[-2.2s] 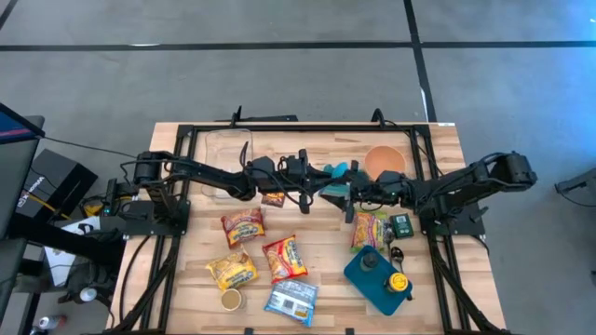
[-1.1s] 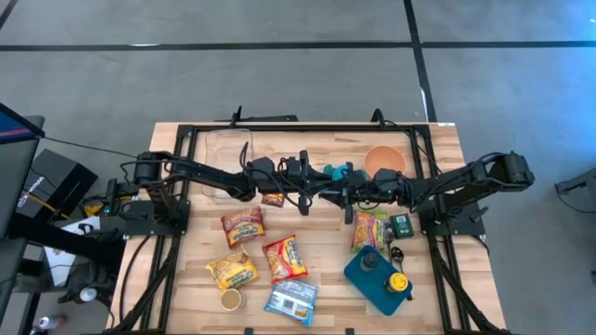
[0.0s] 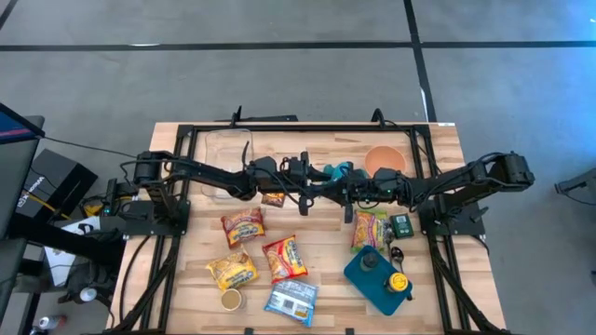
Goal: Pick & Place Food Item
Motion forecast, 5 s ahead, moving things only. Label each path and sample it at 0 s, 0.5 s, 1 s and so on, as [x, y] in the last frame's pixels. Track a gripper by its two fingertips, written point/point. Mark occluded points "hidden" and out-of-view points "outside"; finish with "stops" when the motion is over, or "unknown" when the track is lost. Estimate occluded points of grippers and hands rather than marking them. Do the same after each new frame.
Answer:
light blue plastic utensil: [335, 175] [343, 168] [350, 162] [353, 164] [352, 173] [352, 181] stops
robot's left gripper: [336, 179]/[336, 186] [324, 176]/[325, 186] [315, 181]/[316, 192] stops
robot's right gripper: [319, 190]/[319, 188] [327, 186]/[327, 183] [343, 177]/[344, 175] [357, 171]/[358, 169] [360, 181]/[361, 178] [363, 185]/[364, 183] stops

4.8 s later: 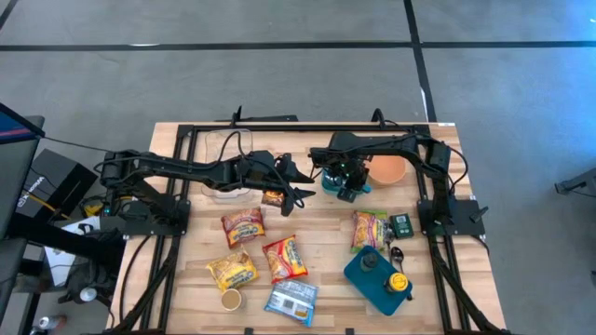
robot's left gripper: [314, 183]/[315, 193] [314, 183]/[315, 193] [315, 184]/[315, 195] [315, 184]/[315, 195] [315, 184]/[315, 195] [312, 189]/[313, 200] [305, 208]/[305, 219] [278, 216]/[280, 227] [252, 225]/[254, 235] [245, 224]/[249, 233] [237, 228]/[242, 237]
robot's right gripper: [362, 189]/[363, 186] [361, 190]/[363, 185] [363, 190]/[366, 184] [366, 190]/[369, 184] [355, 178]/[358, 172] [345, 162]/[347, 155] [347, 171]/[349, 165] [338, 186]/[340, 179] stops

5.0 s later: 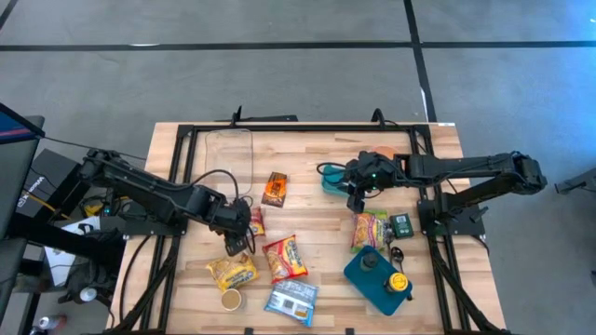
yellow noodle packet: [232, 270] [233, 271] [233, 272] [233, 273] [232, 271] [232, 271] [232, 271] [233, 271] [252, 250] [264, 217] [260, 185]
robot's left gripper: [237, 228]/[242, 237] [236, 241]/[240, 250] [240, 246]/[244, 254] [243, 246]/[246, 254] [243, 248]/[246, 255] [244, 250]/[245, 253] [245, 251]/[245, 252] [247, 252]/[247, 252] [256, 239]/[256, 239] [263, 209]/[263, 209] [257, 158]/[257, 158]

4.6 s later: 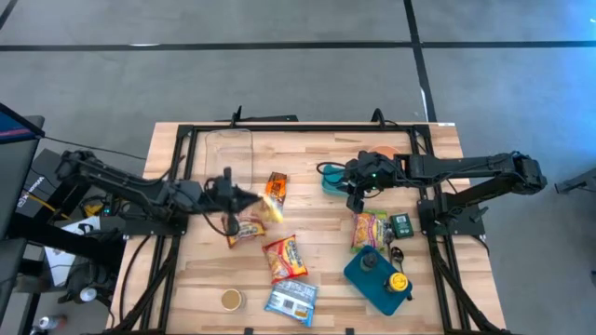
yellow noodle packet: [267, 208] [258, 176] [248, 144] [241, 132] [234, 129] [234, 132] stops
robot's left gripper: [263, 194]/[263, 195] [255, 150]/[255, 150] [241, 126]/[241, 126] [231, 120]/[231, 120] stops

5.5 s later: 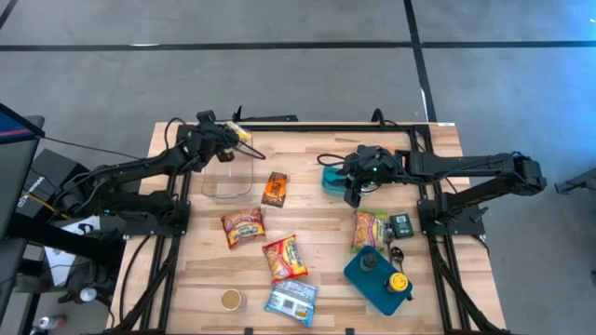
robot's left gripper: [226, 124]/[226, 124] [225, 125]/[226, 126] [223, 122]/[226, 128] [233, 127]/[237, 131] [251, 139]/[253, 143] [260, 153]/[261, 155] [263, 193]/[263, 193] [262, 224]/[262, 224] [260, 226]/[261, 226] [244, 232]/[244, 232] [237, 242]/[237, 242]

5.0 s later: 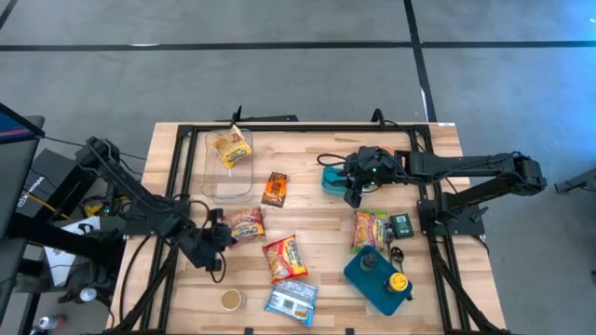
robot's left gripper: [237, 242]/[237, 242] [234, 245]/[234, 245] [234, 244]/[235, 246] [230, 239]/[232, 248] [232, 235]/[235, 247] [237, 240]/[239, 249] [242, 258]/[241, 261] [236, 249]/[236, 249] [231, 240]/[231, 240] [229, 239]/[230, 243] [228, 234]/[229, 244]

